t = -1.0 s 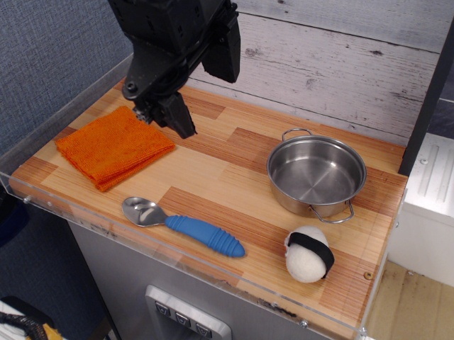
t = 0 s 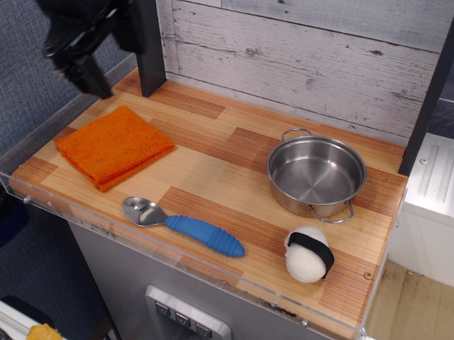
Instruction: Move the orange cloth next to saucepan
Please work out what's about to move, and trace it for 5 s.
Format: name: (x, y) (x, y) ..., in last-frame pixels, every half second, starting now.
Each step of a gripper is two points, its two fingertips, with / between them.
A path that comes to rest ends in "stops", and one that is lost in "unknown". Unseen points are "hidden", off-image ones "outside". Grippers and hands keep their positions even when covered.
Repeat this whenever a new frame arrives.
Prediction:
orange cloth: (114, 147) (114, 147) (114, 147) (114, 147) (114, 147) (114, 147) (114, 147) (131, 137) (166, 125) (202, 133) (237, 144)
black robot gripper: (106, 96)/(138, 52) (93, 111)/(121, 73) (94, 126)/(118, 92) (102, 140)/(127, 109) (115, 154)/(141, 123) (101, 164)/(126, 134) (101, 167)/(125, 139) (117, 157)/(140, 129) (152, 144)/(174, 118) (186, 151)/(211, 125) (222, 164)/(249, 137)

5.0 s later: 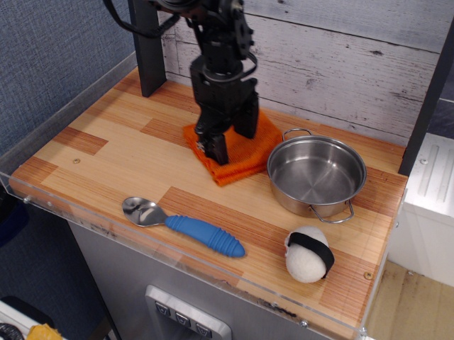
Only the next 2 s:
orange cloth: (237, 144) (245, 152) stops
steel saucepan: (316, 176) (323, 182) stops
black robot gripper: (222, 164)/(249, 137) (233, 171)/(260, 144) (230, 159)/(256, 127) (225, 116)/(251, 80) (214, 79)/(242, 40)

